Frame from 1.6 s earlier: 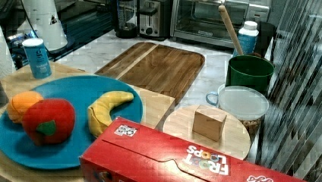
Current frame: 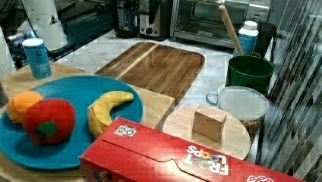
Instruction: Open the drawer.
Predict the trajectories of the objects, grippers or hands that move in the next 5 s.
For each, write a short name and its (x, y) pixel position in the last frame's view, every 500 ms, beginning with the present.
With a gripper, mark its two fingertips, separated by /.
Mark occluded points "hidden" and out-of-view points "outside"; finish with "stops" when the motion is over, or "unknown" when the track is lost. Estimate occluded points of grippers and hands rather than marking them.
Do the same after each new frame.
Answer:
wooden drawer: hidden hidden hidden hidden hidden hidden hidden (93, 108) (103, 97) (116, 86) (124, 79)
black robot gripper: (130, 30)/(151, 24) (124, 43)/(146, 35) (118, 55)/(141, 46) (112, 67)/(135, 58) (108, 79)/(130, 73) (105, 89)/(127, 84) (107, 90)/(132, 85) (110, 90)/(136, 87) (124, 79)/(148, 76) (139, 66)/(161, 64) (146, 60)/(164, 58)

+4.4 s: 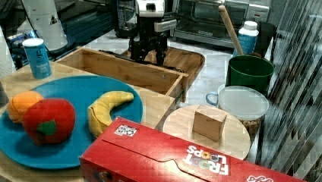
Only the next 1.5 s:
wooden drawer: (114, 87) (122, 80) (127, 76) (127, 76)
black robot gripper: (138, 67)/(160, 65) (145, 61)/(163, 59) (149, 58)/(165, 56) (149, 58)/(165, 56)

